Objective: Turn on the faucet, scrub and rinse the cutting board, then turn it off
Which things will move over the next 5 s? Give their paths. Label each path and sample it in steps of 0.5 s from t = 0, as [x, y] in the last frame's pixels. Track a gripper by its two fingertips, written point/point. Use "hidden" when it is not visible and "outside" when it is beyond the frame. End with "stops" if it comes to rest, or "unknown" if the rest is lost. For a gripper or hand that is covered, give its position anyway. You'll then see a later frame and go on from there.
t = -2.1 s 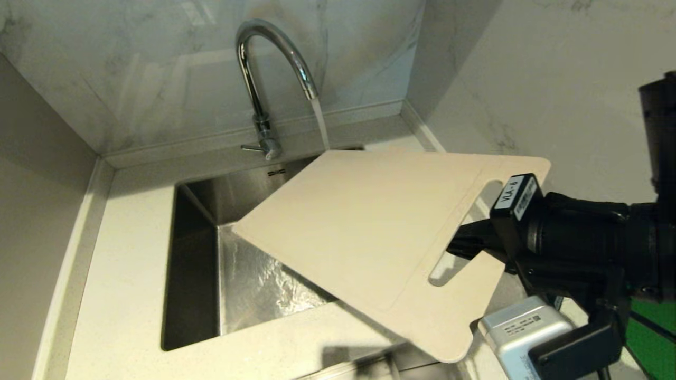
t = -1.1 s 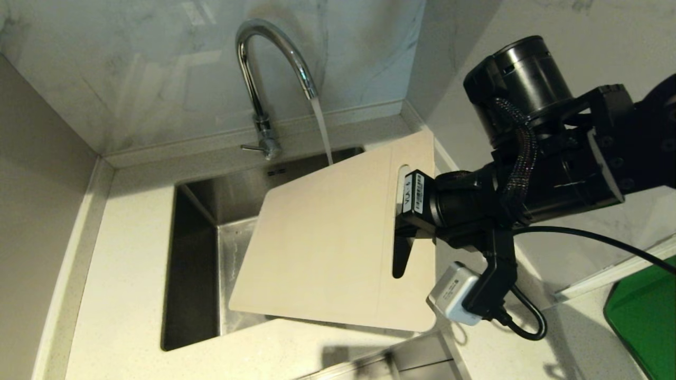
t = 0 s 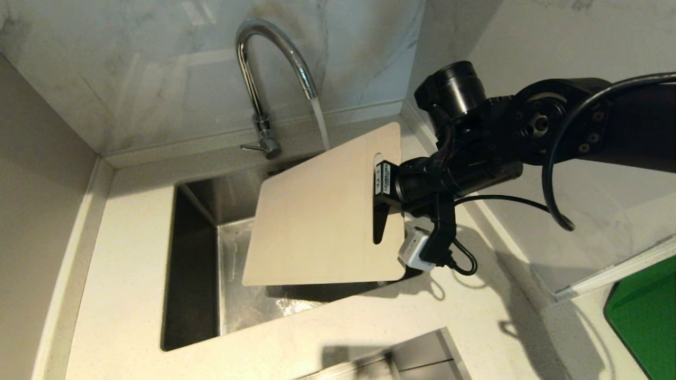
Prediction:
beige cutting board: [331, 216] [327, 223] [336, 211] [333, 206] [335, 203] [330, 211] [316, 218] [296, 210] [287, 204] [278, 202] [267, 206]
robot's left gripper: outside outside outside outside outside outside outside outside outside outside [62, 148]/[63, 148]
robot's right gripper: [375, 209]/[370, 207] [370, 215]/[366, 214] [378, 204]/[374, 202] [375, 200]/[371, 198] [374, 196]/[370, 194] [372, 199]/[369, 197] [359, 208]/[355, 206] [341, 201]/[337, 199] [338, 193]/[333, 192] [331, 192]/[326, 190] [316, 198]/[311, 196]

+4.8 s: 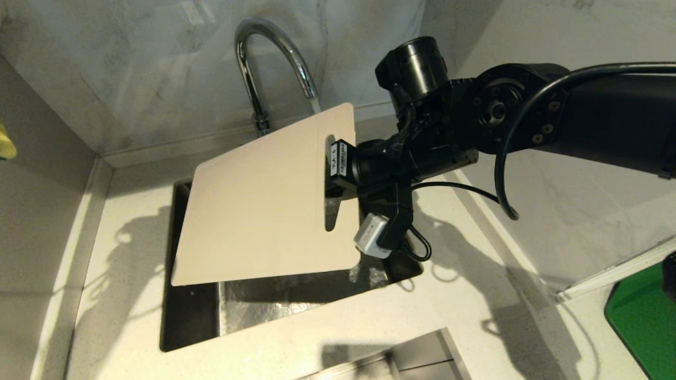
beige cutting board: [272, 204] [260, 210] [253, 216] [259, 221] [264, 218] [265, 213] [264, 209] [263, 207] [261, 204] [265, 197] [279, 191]
yellow and green sponge: [2, 135] [132, 154] [226, 164] [246, 174] [237, 184] [207, 200] [183, 208] [186, 195] [220, 188] [248, 201] [228, 221]
robot's left gripper: outside [160, 168]/[161, 168] [234, 167]/[235, 167] [251, 177]/[252, 177] [235, 190]/[235, 190] [206, 205]/[207, 205] [181, 214]/[181, 214] [173, 201]/[173, 201] [228, 191]/[229, 191] [252, 211]/[253, 211] [231, 228]/[232, 228]
robot's right gripper: [325, 194]/[320, 192] [310, 201]/[305, 199] [310, 201]/[305, 199] [312, 206]/[307, 204] [310, 200]/[306, 198] [311, 194]/[306, 192] [314, 193]/[309, 190] [316, 190]/[311, 188] [316, 190]/[312, 188] [321, 183]/[317, 181] [327, 177]/[323, 175]

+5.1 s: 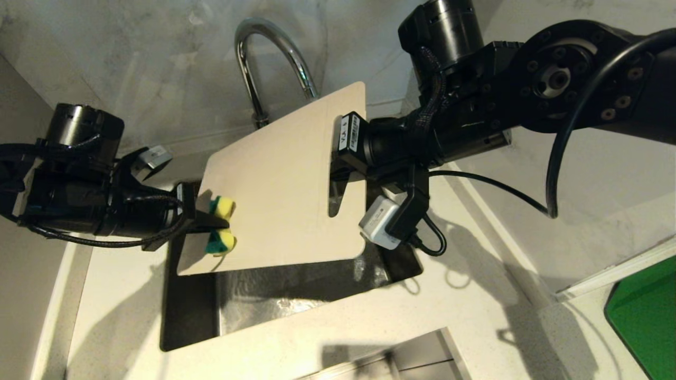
beige cutting board: [283, 191] [281, 192] [291, 206] [300, 214] [308, 209] [316, 204] [330, 201] [333, 198] [316, 213] [298, 214] [280, 213]
yellow and green sponge: [221, 225] [180, 243] [153, 213] [135, 189] [132, 184] [129, 179] [129, 177] [128, 181] [136, 181] [189, 167] [248, 151]
robot's left gripper: [221, 232]/[222, 231] [181, 248]/[182, 247] [160, 232]/[161, 232] [136, 189]/[137, 189] [131, 181]/[132, 180] [133, 182]/[133, 182] [134, 185]/[134, 184] [134, 188]/[134, 187] [140, 189]/[140, 188] [193, 180]/[194, 180] [250, 156]/[250, 156]
robot's right gripper: [328, 177]/[324, 174] [330, 178]/[326, 175] [338, 192]/[333, 189] [351, 204]/[347, 202] [357, 203]/[354, 201] [361, 204]/[357, 202] [374, 194]/[371, 192] [377, 190]/[373, 188] [364, 204]/[361, 203] [336, 201]/[332, 199] [331, 199]/[327, 197]

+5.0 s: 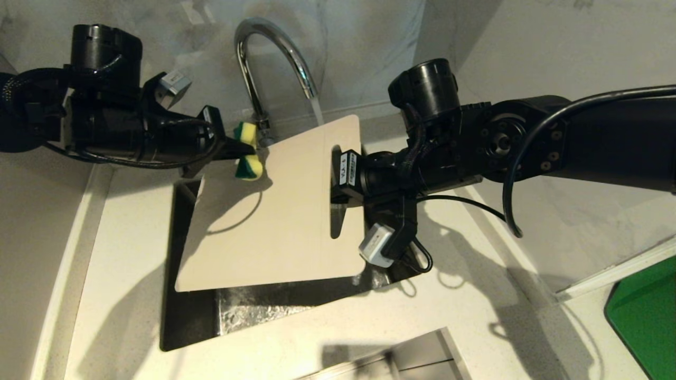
yellow and green sponge: [248, 151] [279, 152] [261, 174] [225, 195] [209, 203] [244, 186] [274, 206] [240, 214] [202, 228] [197, 227] [253, 229]
robot's left gripper: [250, 156]/[250, 156] [283, 158]/[283, 157] [259, 181]/[260, 181] [224, 201]/[225, 201] [204, 209]/[205, 209] [248, 190]/[249, 189] [274, 212]/[275, 211] [240, 219]/[241, 219] [195, 237]/[195, 236] [197, 228]/[197, 227] [263, 234]/[264, 234]

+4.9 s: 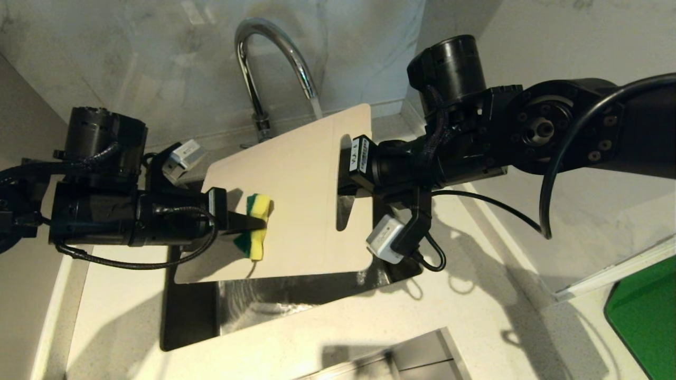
beige cutting board: [285, 203] [297, 203] [300, 205] [298, 212] [302, 223] [342, 234] [389, 257] [437, 281] [476, 290] [507, 285] [513, 288]
yellow and green sponge: [253, 226] [249, 247] [214, 260] [185, 261] [158, 223] [131, 207] [128, 207] [126, 208] [131, 208] [140, 208] [145, 208]
robot's left gripper: [258, 231]/[259, 230] [253, 253]/[254, 253] [206, 271]/[207, 270] [186, 267]/[187, 266] [162, 228]/[163, 228] [135, 211]/[136, 211] [130, 209]/[131, 209] [131, 212]/[132, 212] [139, 215]/[139, 215] [147, 213]/[148, 213] [153, 214]/[154, 214]
robot's right gripper: [337, 190]/[333, 188] [338, 190]/[334, 187] [339, 188]/[335, 185] [344, 196]/[340, 194] [354, 211]/[350, 208] [391, 227]/[388, 223] [440, 241]/[438, 236] [493, 281]/[491, 276] [543, 323]/[541, 317] [584, 308]/[583, 302] [559, 310]/[558, 304]

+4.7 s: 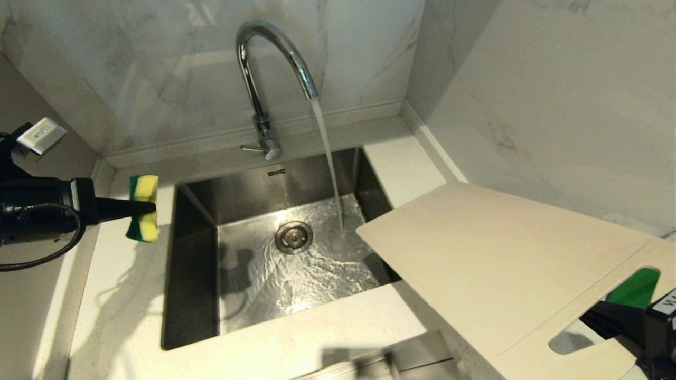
beige cutting board: [518, 283] [511, 290] [503, 297] [492, 303] [475, 306] [457, 308] [446, 310] [434, 304] [425, 298] [421, 294] [422, 293]
yellow and green sponge: [143, 208] [146, 208] [149, 209] [155, 209] [166, 210] [179, 208] [187, 207] [193, 209] [199, 211] stops
robot's left gripper: [150, 213]/[150, 213] [154, 214]/[155, 213] [156, 214]/[156, 214] [158, 213]/[159, 213] [170, 216]/[171, 215] [183, 215]/[183, 214] [193, 212]/[193, 211] [200, 213]/[200, 213] [202, 215]/[203, 214] stops
robot's right gripper: [579, 309]/[578, 302] [549, 300]/[548, 293] [541, 308]/[539, 302] [536, 332]/[534, 324] [523, 372]/[519, 361] outside outside outside outside outside outside

